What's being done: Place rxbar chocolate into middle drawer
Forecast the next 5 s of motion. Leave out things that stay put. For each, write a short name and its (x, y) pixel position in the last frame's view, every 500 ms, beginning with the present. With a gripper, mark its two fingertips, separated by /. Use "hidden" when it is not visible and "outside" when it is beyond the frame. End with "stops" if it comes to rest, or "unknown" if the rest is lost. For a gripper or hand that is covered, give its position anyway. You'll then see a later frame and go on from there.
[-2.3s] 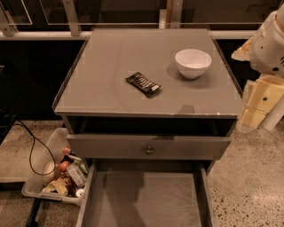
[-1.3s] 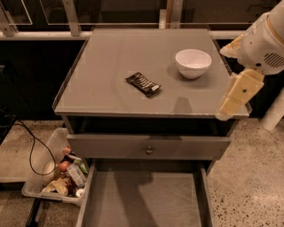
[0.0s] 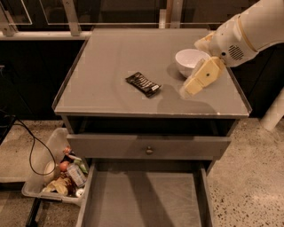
robot gripper with yellow fingers: (183, 94)/(195, 44) (171, 92)/(187, 51) (158, 93)/(177, 57) (146, 96)/(166, 61) (140, 98)/(162, 65) (136, 98)/(158, 66) (134, 98)/(155, 67) (133, 98)/(155, 68) (133, 101)/(154, 70) (132, 98)/(151, 72) (133, 95)/(147, 76)

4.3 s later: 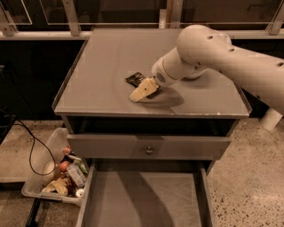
black rxbar chocolate bar: (143, 85) (143, 85) (144, 85) (146, 86) (148, 86) (164, 86) (181, 94) (191, 105) (188, 115) (187, 131) (189, 160)
robot gripper with yellow fingers: (132, 98)/(152, 71) (133, 96)/(148, 75) (137, 94)/(148, 77) (142, 93)/(150, 79) (147, 92)/(153, 82) (163, 92)/(170, 81) (181, 100)/(188, 87) (192, 112)/(198, 97) (188, 123)/(195, 108) (186, 140)/(193, 125) (187, 169)/(195, 154)

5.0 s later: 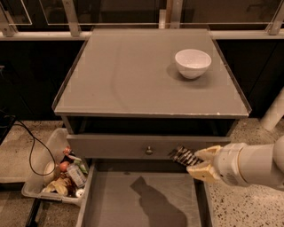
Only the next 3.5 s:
black rxbar chocolate bar: (189, 160) (185, 170) (182, 179) (175, 184) (170, 191) (167, 195) (166, 194) (166, 192)
robot gripper with yellow fingers: (187, 169)/(195, 154) (184, 177)/(191, 164) (181, 185)/(188, 173) (175, 190)/(181, 180) (171, 198)/(176, 188) (169, 199)/(172, 192) (167, 199)/(171, 193) (166, 198)/(171, 192)

